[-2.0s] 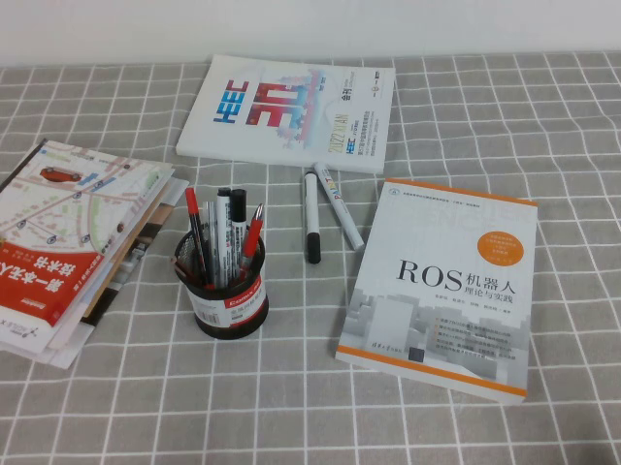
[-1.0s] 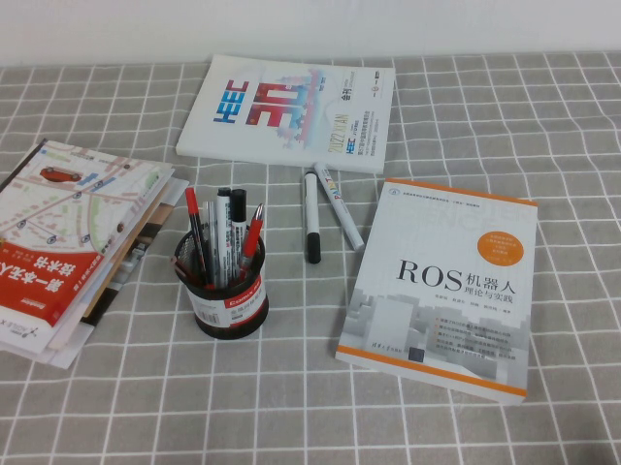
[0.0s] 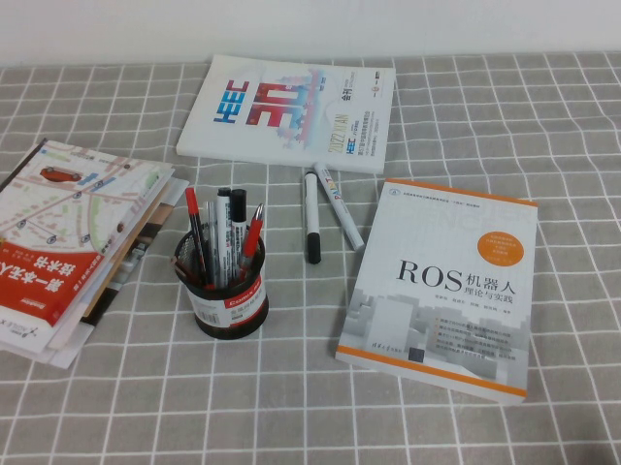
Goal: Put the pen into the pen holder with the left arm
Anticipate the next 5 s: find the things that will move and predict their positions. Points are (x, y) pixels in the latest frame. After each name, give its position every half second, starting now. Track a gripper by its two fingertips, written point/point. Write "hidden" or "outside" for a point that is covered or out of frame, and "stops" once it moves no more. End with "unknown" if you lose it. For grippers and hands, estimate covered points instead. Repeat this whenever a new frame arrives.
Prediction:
white marker with black cap: (312, 217) (312, 217) (312, 217) (312, 217) (312, 217) (312, 217) (312, 217) (313, 211) (314, 196) (318, 134) (325, 3)
robot's left gripper: outside (13, 328)/(13, 328) (97, 211)/(97, 211) (253, 162)/(254, 162) (304, 169)/(305, 169) (306, 213)/(313, 215) (303, 200)/(328, 206) (296, 224)/(318, 228) (296, 231)/(305, 233) (312, 148)/(321, 150) outside/(343, 3)

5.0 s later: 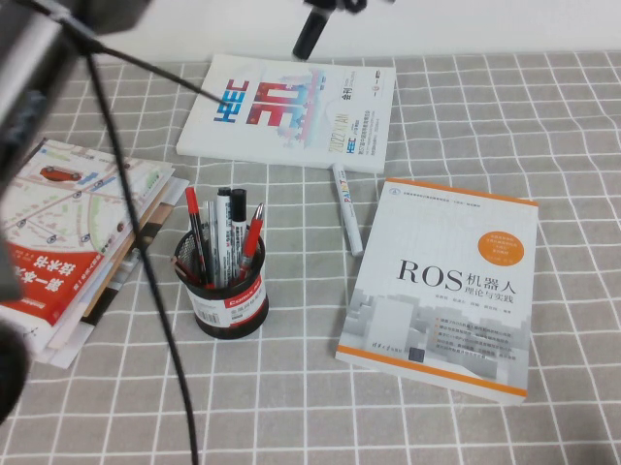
white marker with black cap: (325, 3) (287, 54) (249, 104) (220, 118) (198, 126) (195, 150) (197, 170) (208, 172) (193, 162) (176, 153) (181, 133)
black mesh pen holder with pens: (223, 282) (223, 282) (223, 282) (223, 282) (223, 282) (223, 282) (223, 277) (220, 258) stops
robot's left gripper: outside/(343, 3) (272, 44)/(287, 50) (221, 128)/(235, 134) (179, 149)/(193, 154) (178, 153)/(192, 157) (181, 188)/(194, 193) (185, 182)/(197, 186) (196, 193)/(207, 195) (172, 160)/(184, 162) (168, 188)/(180, 191) (168, 159)/(179, 161)

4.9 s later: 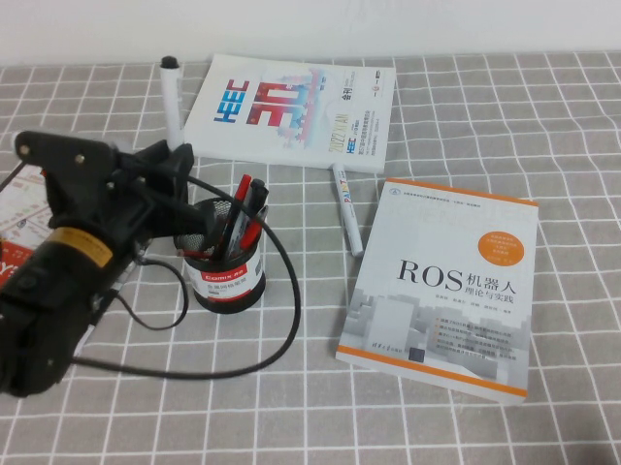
white marker with black cap: (176, 132) (201, 139) (230, 162) (258, 185) (287, 207) (304, 214) stops
robot's left gripper: (163, 154)/(174, 156) (187, 162)/(198, 164) (195, 166)/(205, 169) (184, 173)/(210, 179) (141, 128)/(151, 130) (26, 215)/(26, 215) (28, 304)/(28, 304) outside outside outside outside

